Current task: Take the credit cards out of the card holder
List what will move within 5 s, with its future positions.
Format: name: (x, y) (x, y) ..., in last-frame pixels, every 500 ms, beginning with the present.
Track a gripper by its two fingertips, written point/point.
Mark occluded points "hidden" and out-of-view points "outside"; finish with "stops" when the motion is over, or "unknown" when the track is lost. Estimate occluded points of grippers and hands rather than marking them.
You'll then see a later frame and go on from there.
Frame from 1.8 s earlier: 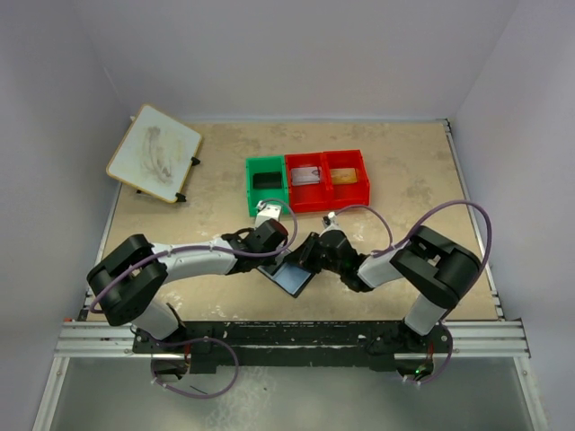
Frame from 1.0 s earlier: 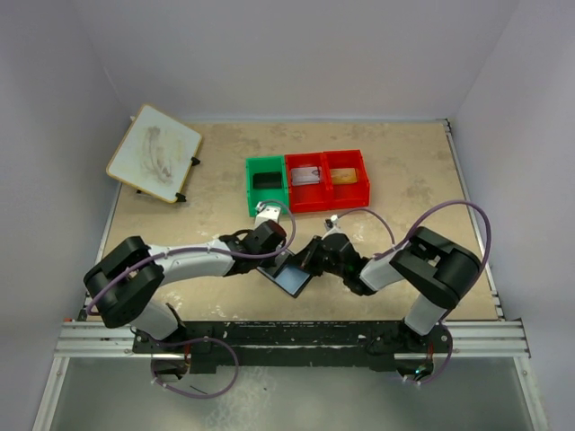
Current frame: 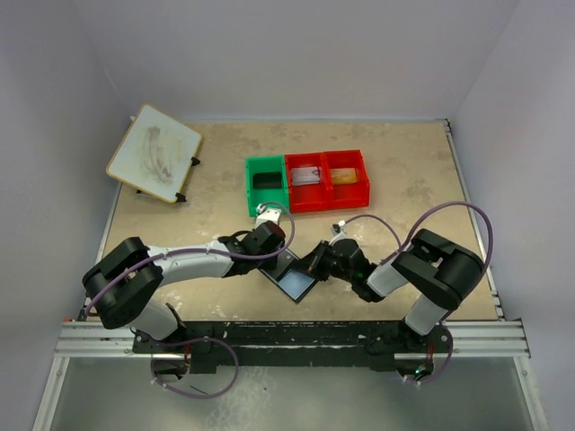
black credit card: (281, 264) (284, 266) (285, 268) (288, 270) stops

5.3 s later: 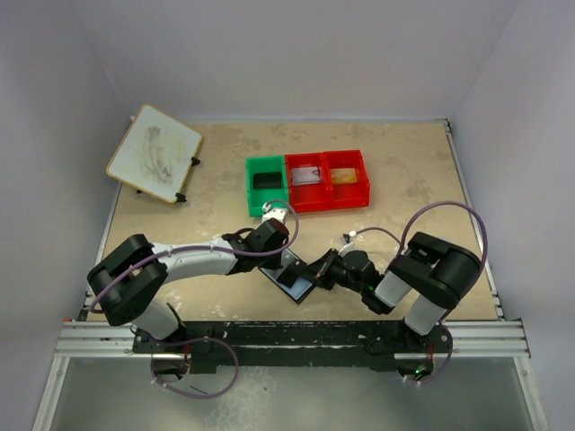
black credit card: (292, 274) (292, 274) (291, 274) (295, 273) (304, 266) (310, 257) (305, 243) (299, 234) hidden hidden hidden
robot's left gripper: (278, 260)/(280, 261) (278, 260)/(280, 261) (278, 260)/(280, 261) (277, 260)/(280, 261) (271, 258)/(278, 260) (252, 244)/(274, 245) (216, 234)/(241, 231) (186, 213)/(213, 207) (174, 217)/(202, 211) (163, 218)/(192, 210) (163, 218)/(192, 210)
robot's right gripper: (296, 271)/(296, 271) (296, 271)/(297, 272) (293, 268)/(295, 270) (295, 269)/(295, 269) (309, 268)/(309, 268) (316, 253)/(316, 253) (308, 240)/(308, 240) (299, 231)/(299, 231) (293, 211)/(293, 211) (267, 191)/(267, 191) (267, 183)/(267, 183)

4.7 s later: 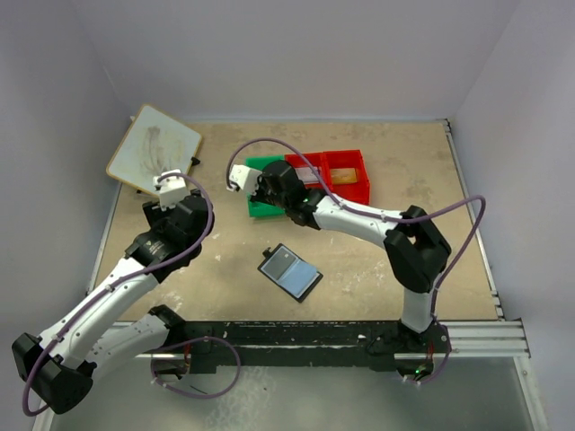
robot's left gripper: (163, 218)/(192, 210) (162, 218)/(191, 210) (148, 218)/(177, 205) (150, 218)/(180, 206) (152, 218)/(182, 206) stops

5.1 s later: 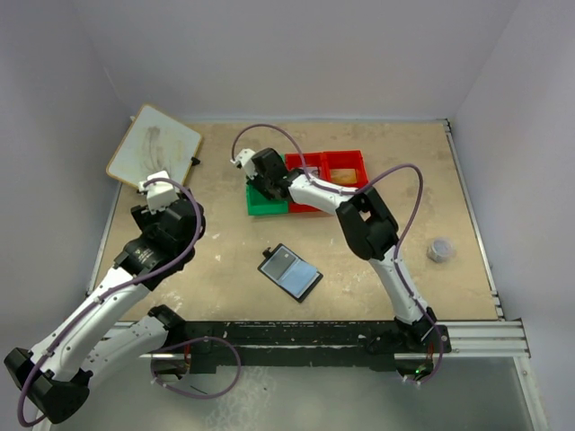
robot's left gripper: (155, 218)/(184, 207) (153, 218)/(183, 207) (156, 218)/(186, 207) (158, 218)/(188, 208) (159, 218)/(189, 209) (159, 218)/(189, 209) (158, 218)/(188, 209) (158, 218)/(188, 208) (159, 218)/(189, 209) (200, 230)/(226, 223) (240, 254)/(259, 251)
robot's right gripper: (265, 189)/(266, 188) (268, 178)/(284, 169) (272, 225)/(290, 222) (272, 258)/(290, 257) (271, 255)/(291, 257) (268, 253)/(290, 256) (274, 257)/(296, 259) (269, 257)/(294, 260) stops

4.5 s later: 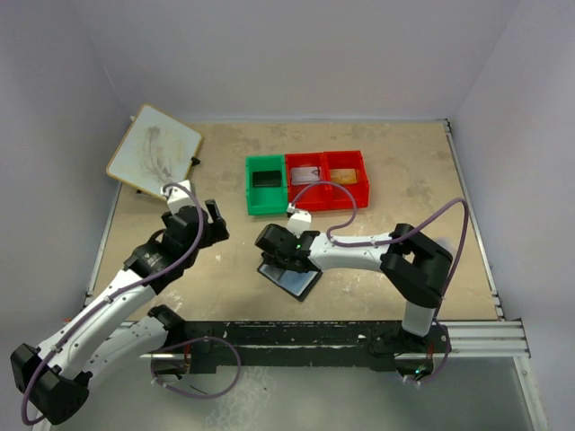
robot's left gripper: (197, 229)/(223, 221) (239, 252)/(257, 249) (256, 267)/(270, 267) (256, 266)/(267, 266) (261, 264)/(268, 264) (260, 265)/(267, 265) (244, 253)/(250, 253) (225, 255)/(231, 253) (248, 263)/(256, 262) (255, 264)/(263, 264) (254, 265)/(262, 264)

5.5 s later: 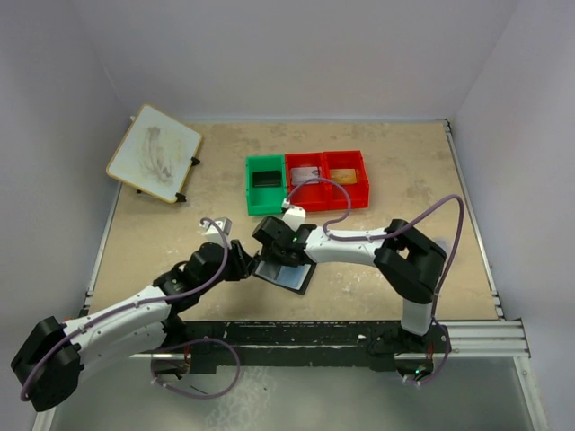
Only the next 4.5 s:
robot's left gripper: (249, 262)/(257, 262) (260, 266)/(268, 266) (257, 262)/(268, 262) (259, 267)/(270, 267) (264, 267)/(272, 267) (270, 269)/(277, 269) (285, 269)/(292, 270) (289, 266)/(297, 268) (266, 259)/(277, 261) (270, 264)/(281, 266)
robot's right gripper: (267, 255)/(284, 259) (268, 256)/(282, 259) (268, 255)/(282, 259) (268, 255)/(282, 259) (267, 255)/(282, 259) (267, 254)/(289, 261) (289, 245)/(312, 255) (306, 239)/(321, 247) (285, 256)/(295, 258) (291, 268)/(301, 270)

